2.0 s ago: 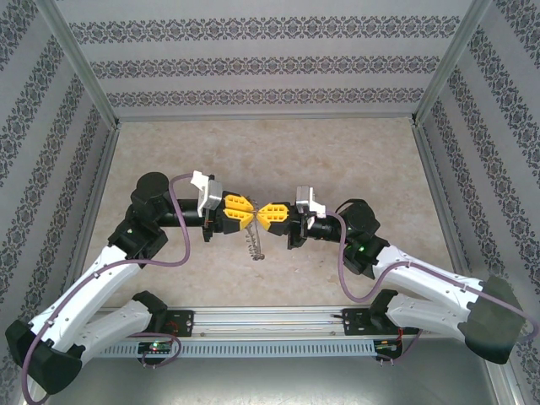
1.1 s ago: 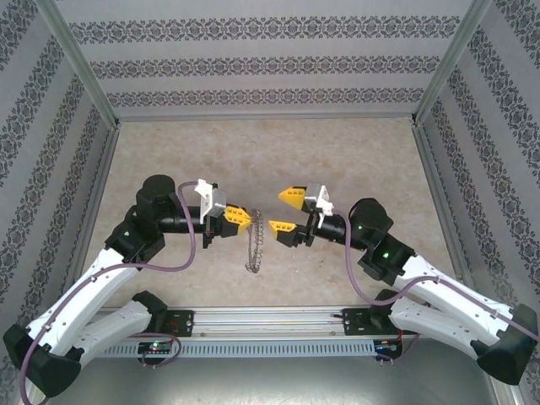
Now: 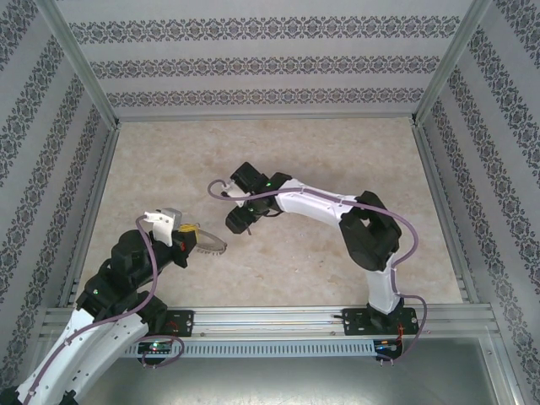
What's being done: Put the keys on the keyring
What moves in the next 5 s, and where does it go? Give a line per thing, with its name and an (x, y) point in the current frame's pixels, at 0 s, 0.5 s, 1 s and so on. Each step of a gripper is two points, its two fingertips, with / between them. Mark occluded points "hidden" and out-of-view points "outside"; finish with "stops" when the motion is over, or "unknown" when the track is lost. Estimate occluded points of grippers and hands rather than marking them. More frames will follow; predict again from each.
large metal keyring with small rings: (202, 240) (203, 241) (201, 242) (199, 242) (201, 243) (203, 244) (210, 246) (222, 246) (233, 247) (239, 250) (241, 252)
key with black tag: (245, 220) (245, 220) (245, 220) (245, 220) (247, 220) (249, 220) (247, 217) (248, 220) (249, 231) (249, 237) (247, 237)
robot's left gripper: (197, 228)/(197, 228) (192, 228)/(192, 228) (191, 230)/(192, 230) (192, 231)/(192, 231) (192, 231)/(192, 231) (193, 231)/(193, 231) (199, 233)/(199, 233) (219, 233)/(219, 233) (230, 235)/(230, 236) (234, 237)/(234, 237) (235, 237)/(235, 238)
robot's right gripper: (234, 225)/(248, 212) (241, 227)/(250, 217) (241, 225)/(248, 218) (242, 225)/(248, 219) (243, 221)/(246, 219) (253, 218)/(254, 218) (253, 222)/(253, 221) (247, 215)/(248, 215) (254, 234)/(254, 233) (250, 237)/(250, 236) (248, 238)/(248, 238)

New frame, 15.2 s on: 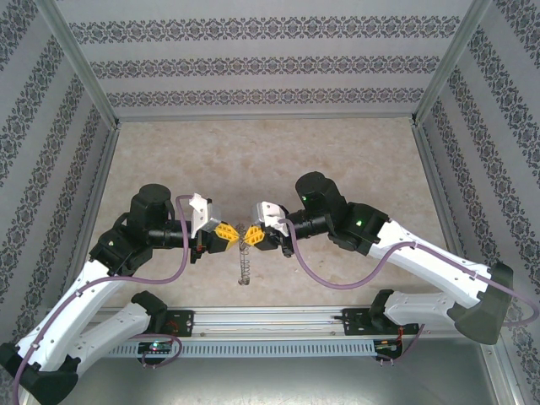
large metal keyring with small rings: (243, 252) (241, 250) (242, 247) (242, 247) (241, 249) (241, 250) (241, 248) (242, 245) (244, 242) (246, 240) (244, 245)
robot's left gripper: (239, 238)/(239, 238) (237, 235)/(237, 235) (237, 231)/(238, 231) (238, 232)/(238, 232) (238, 232)/(238, 233) (238, 233)/(238, 233) (238, 232)/(238, 232) stops
robot's right gripper: (246, 242)/(246, 241) (246, 239)/(246, 238) (252, 237)/(253, 221) (244, 232)/(245, 222) (243, 234)/(243, 224) (244, 236)/(244, 224) (244, 239)/(244, 226) (245, 239)/(244, 226) (242, 234)/(242, 232) (245, 226)/(245, 225) (246, 230)/(246, 229)

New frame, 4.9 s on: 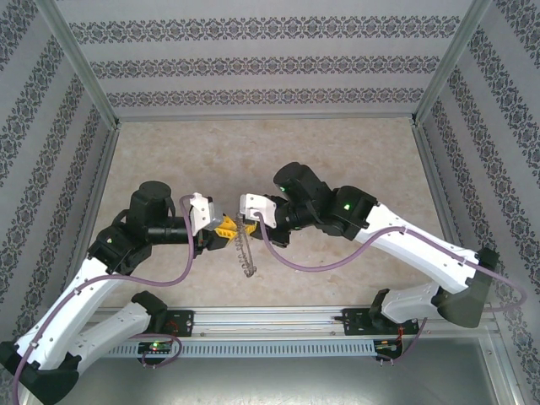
large metal keyring with small rings: (244, 245) (245, 245) (244, 244) (242, 241) (243, 239) (243, 238) (244, 238) (244, 239) (249, 241) (251, 235) (253, 236)
key with black tag: (241, 234) (242, 235) (242, 235) (242, 233) (244, 232) (243, 231) (242, 230) (242, 231) (245, 232) (251, 227) (251, 228)
robot's left gripper: (236, 228)/(237, 234) (239, 229)/(240, 236) (241, 230)/(241, 230) (244, 226)/(244, 226) (242, 222)/(242, 222) (241, 223)/(241, 224) (243, 220)/(243, 224) (241, 224)/(241, 224) (244, 223)/(244, 224) (245, 215)/(246, 217) (244, 221)/(244, 221)
robot's right gripper: (247, 230)/(247, 230) (246, 230)/(246, 230) (245, 232)/(246, 227) (247, 228)/(247, 227) (245, 223)/(245, 222) (245, 228)/(245, 223) (247, 222)/(247, 221) (246, 225)/(247, 223) (247, 227)/(248, 223) (251, 220)/(251, 219) (249, 224)/(250, 219)

